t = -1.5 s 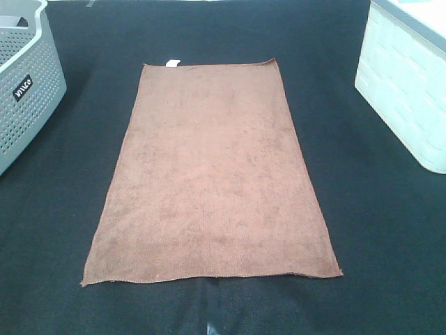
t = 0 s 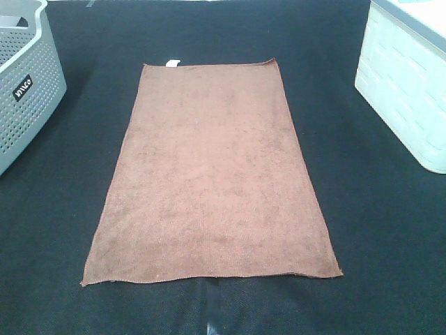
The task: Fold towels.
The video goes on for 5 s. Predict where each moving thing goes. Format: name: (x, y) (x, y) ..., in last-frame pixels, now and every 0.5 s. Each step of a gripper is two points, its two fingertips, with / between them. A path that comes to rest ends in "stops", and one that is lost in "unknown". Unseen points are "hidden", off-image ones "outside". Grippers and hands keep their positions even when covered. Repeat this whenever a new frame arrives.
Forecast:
left gripper: outside outside outside outside outside outside outside outside (65, 209)/(33, 234) (89, 224)/(62, 251) (111, 226)/(78, 245)
right gripper: outside outside outside outside outside outside outside outside (378, 213)/(442, 222) (334, 216)/(386, 240) (321, 222)/(370, 246)

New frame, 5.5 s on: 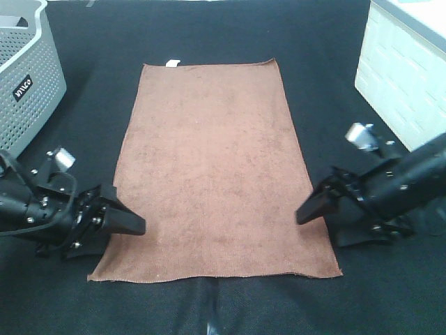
brown towel: (212, 179) (213, 179) (212, 186) (211, 187) (211, 172) (210, 155) (208, 136) (209, 123) (210, 115) stops
left gripper: (144, 228)/(109, 248) (133, 240)/(127, 245) (113, 257)/(110, 262) (100, 256)/(97, 261) (102, 216)/(100, 221) (112, 164)/(110, 168) (135, 100)/(132, 104) (149, 74)/(147, 76) (152, 67)/(149, 70) (151, 69)/(145, 74) (157, 79)/(140, 88)
right gripper: (298, 220)/(339, 242) (305, 241)/(311, 247) (320, 247)/(324, 252) (329, 237)/(333, 242) (327, 198)/(330, 203) (316, 144)/(320, 149) (292, 87)/(295, 91) (281, 72)/(284, 75) (280, 68)/(283, 71) (279, 67)/(287, 71) (274, 78)/(297, 84)

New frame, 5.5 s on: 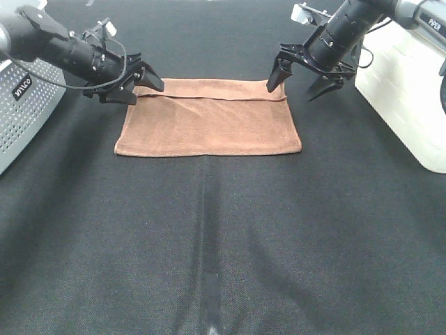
brown towel: (209, 118) (209, 118) (209, 118) (209, 118) (209, 118) (210, 118) (205, 129) (202, 124) (199, 116) (199, 119) (199, 120)
left gripper: (163, 89)/(135, 102) (144, 110)/(111, 125) (129, 130)/(92, 145) (136, 134)/(100, 149) (148, 138)/(118, 148) (139, 147)/(135, 150) (118, 157)/(115, 159) (115, 133)/(112, 136) (114, 104)/(111, 107) (122, 106)/(120, 109) (132, 103)/(110, 113)
right gripper: (269, 90)/(309, 98) (274, 108)/(313, 118) (278, 124)/(316, 136) (274, 131)/(310, 143) (267, 135)/(300, 143) (278, 141)/(285, 142) (288, 146)/(292, 148) (288, 124)/(291, 125) (286, 97)/(289, 98) (277, 106)/(280, 108) (267, 104)/(289, 113)

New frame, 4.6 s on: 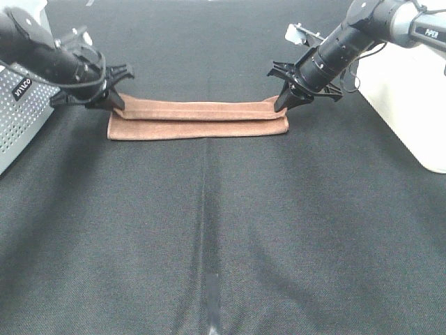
brown towel: (199, 119) (199, 120) (199, 120) (199, 120) (184, 119) (178, 117) (191, 116) (203, 114) (204, 115) stops
left gripper: (124, 107)/(121, 109) (135, 102)/(107, 114) (136, 108)/(103, 122) (146, 112)/(114, 121) (126, 106)/(110, 111) (131, 96)/(123, 103) (179, 87)/(161, 102) (226, 78)/(200, 100) (196, 52)/(165, 70) (162, 32)/(127, 47) (144, 43)/(109, 57)
right gripper: (275, 108)/(279, 110) (265, 103)/(292, 114) (262, 101)/(297, 113) (264, 103)/(301, 115) (266, 92)/(304, 103) (268, 83)/(305, 94) (268, 83)/(306, 95) (268, 84)/(306, 96) (234, 67)/(267, 88) (200, 57)/(229, 85) (187, 79)/(219, 102)

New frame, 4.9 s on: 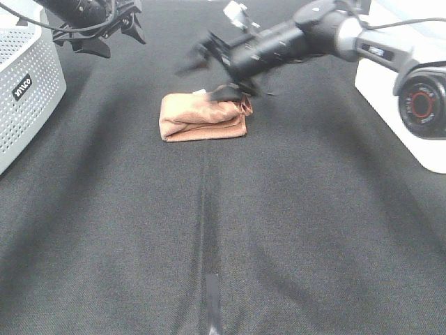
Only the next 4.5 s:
left gripper: (144, 43)/(109, 57) (144, 45)/(109, 58) (135, 44)/(97, 57) (100, 15)/(59, 20) outside outside outside outside outside outside
right gripper: (178, 73)/(210, 97) (212, 95)/(242, 117) (244, 93)/(277, 109) (268, 58)/(309, 68) (327, 24)/(380, 31) (397, 68)/(445, 78) outside outside outside outside

